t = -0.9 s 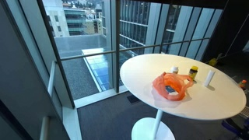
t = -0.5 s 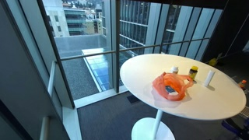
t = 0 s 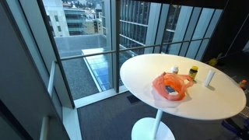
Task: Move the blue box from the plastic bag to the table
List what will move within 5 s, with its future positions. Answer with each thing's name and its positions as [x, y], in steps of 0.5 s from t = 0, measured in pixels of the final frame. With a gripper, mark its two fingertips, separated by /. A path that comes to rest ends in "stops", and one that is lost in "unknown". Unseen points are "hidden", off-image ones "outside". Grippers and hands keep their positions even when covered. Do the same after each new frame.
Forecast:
gripper: outside [241, 35]/[224, 37] [215, 45]/[198, 46] [208, 56]/[192, 58] [207, 58]/[191, 60] [205, 63]/[189, 66] [193, 74]/[179, 76] [186, 81]/[173, 84] [179, 86]/[166, 88] [176, 89]/[164, 92] [174, 88]/[165, 90]

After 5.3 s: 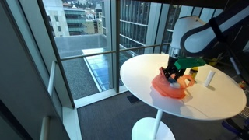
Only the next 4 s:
blue and white box: [173, 83] [184, 74] [196, 72] [200, 74] [199, 78] [198, 82] [197, 84] stops
orange plastic bag: [171, 84] [166, 87] stops
gripper: [175, 82]/[166, 84] [186, 72]/[176, 74] [197, 71]/[187, 72] [204, 73]/[194, 73] [202, 78]/[192, 77] [203, 79]/[190, 79] [206, 74]/[192, 75] [214, 65]/[201, 67] [224, 55]/[212, 57]

